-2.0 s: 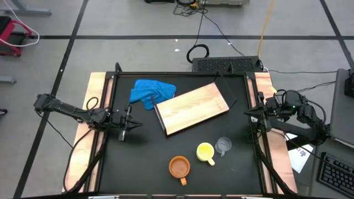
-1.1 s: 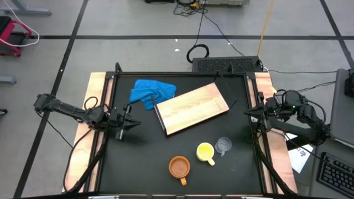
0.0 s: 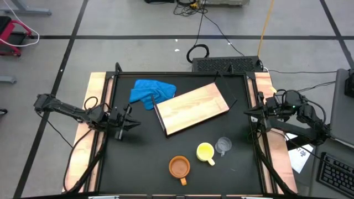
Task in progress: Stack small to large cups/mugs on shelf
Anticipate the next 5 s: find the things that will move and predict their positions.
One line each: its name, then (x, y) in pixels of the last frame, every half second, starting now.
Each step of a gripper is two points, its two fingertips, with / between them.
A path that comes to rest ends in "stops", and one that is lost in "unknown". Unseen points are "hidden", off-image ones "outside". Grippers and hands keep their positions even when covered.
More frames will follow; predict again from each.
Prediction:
left gripper: (141, 123)/(141, 122) (143, 126)/(143, 125) (144, 128)/(144, 127) (149, 134)/(149, 133) (160, 144)/(161, 143) (171, 154)/(172, 153) (175, 160)/(176, 159) (177, 164)/(178, 163) (177, 167)/(179, 165) (177, 170)/(181, 167) (175, 169)/(181, 161)

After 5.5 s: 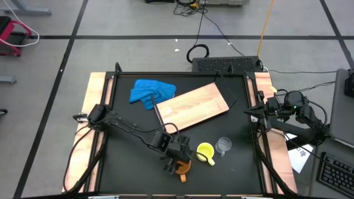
orange mug: (181, 165) (181, 165) (181, 165) (181, 165) (181, 165) (180, 165) (180, 161) (180, 156) (176, 148) (168, 139) (159, 139)
left gripper: (175, 167)/(181, 156) (176, 166)/(182, 155) (177, 165)/(183, 154) (178, 164)/(183, 154) (179, 163)/(183, 154) (179, 160)/(180, 157) (179, 154)/(180, 151) (178, 148)/(179, 146) (174, 139)/(175, 137) (167, 128)/(168, 126) (157, 127)/(158, 125)

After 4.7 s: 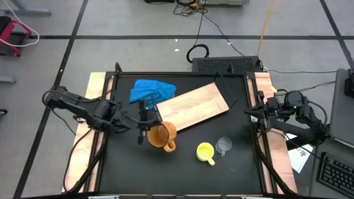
orange mug: (163, 137) (157, 140) (158, 140) (168, 128) (179, 116) (187, 100) (182, 96) (178, 98) (178, 100) (178, 103) (178, 105)
left gripper: (162, 125)/(163, 123) (154, 128)/(155, 126) (155, 128)/(156, 126) (166, 116)/(166, 114) (176, 104)/(176, 102) (184, 89)/(184, 87) (181, 87)/(181, 85) (176, 90)/(176, 87) (176, 93)/(176, 90) (176, 96)/(175, 93) (175, 98)/(174, 96)

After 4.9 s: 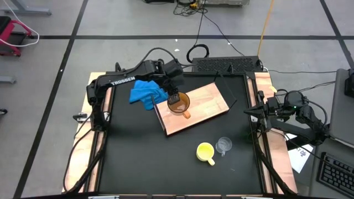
orange mug: (179, 104) (177, 109) (177, 112) (178, 113) (178, 114) (178, 114) (179, 115) (179, 116) (180, 117) (180, 117) (176, 118)
left gripper: (175, 97)/(175, 95) (174, 102)/(173, 100) (174, 105)/(174, 103) (175, 107)/(174, 104) (175, 107)/(174, 104) (175, 107)/(174, 104) (175, 108)/(174, 105) (176, 109)/(175, 106) (177, 110)/(176, 107) (177, 110)/(176, 107) (173, 111)/(172, 109)

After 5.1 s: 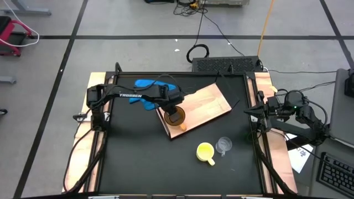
left gripper: (172, 112)/(171, 109) (172, 112)/(171, 109) (172, 113)/(171, 109) (173, 115)/(171, 108) (173, 116)/(170, 107) (172, 115)/(169, 105) (172, 114)/(169, 104) (168, 106)/(166, 98) (157, 93)/(157, 90) (152, 102)/(152, 100) (151, 118)/(151, 117)

